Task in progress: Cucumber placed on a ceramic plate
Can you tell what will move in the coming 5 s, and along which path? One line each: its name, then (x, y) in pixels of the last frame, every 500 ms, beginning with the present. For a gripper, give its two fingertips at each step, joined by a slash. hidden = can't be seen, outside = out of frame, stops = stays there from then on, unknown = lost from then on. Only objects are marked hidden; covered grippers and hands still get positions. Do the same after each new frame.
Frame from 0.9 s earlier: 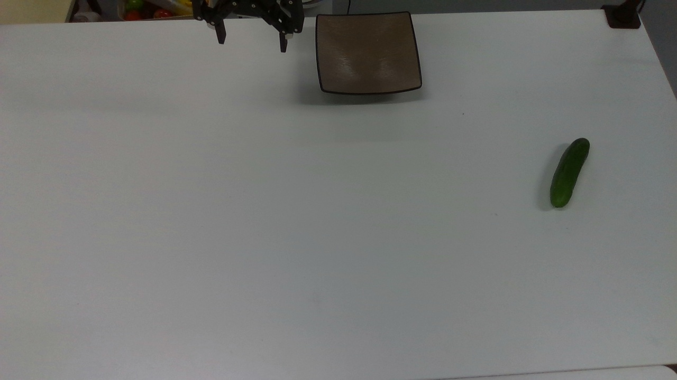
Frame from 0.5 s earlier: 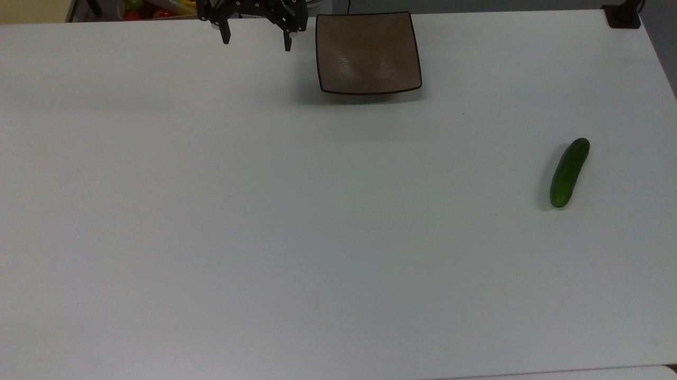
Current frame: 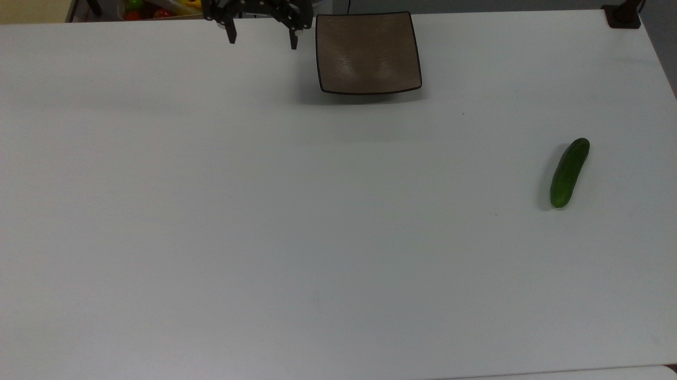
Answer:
green cucumber: (568, 172) (568, 172) (568, 172) (568, 172) (568, 172) (568, 172) (568, 172) (570, 174) (575, 176) (580, 167) (564, 135)
gripper: (237, 39)/(292, 44) (349, 35)/(407, 31) (442, 78)/(498, 71) (521, 108)/(577, 109) (548, 127)/(601, 135) (556, 152)/(605, 162) (550, 161)/(597, 170) (560, 168)/(584, 173) (565, 172)/(586, 176) (572, 167)/(594, 170) (553, 131)/(578, 132)

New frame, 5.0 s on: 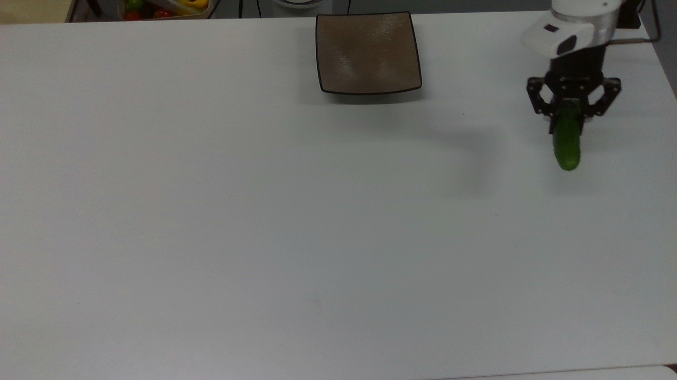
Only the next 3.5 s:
green cucumber: (567, 136) (490, 101) (428, 73) (384, 63) (371, 59) (366, 58) (365, 58) (379, 52)
gripper: (555, 132)/(579, 134) (478, 94)/(499, 96) (413, 50)/(432, 51) (392, 49)/(419, 50) (388, 46)/(429, 48) (354, 48)/(402, 50) (288, 49)/(340, 49) (267, 50)/(321, 50)

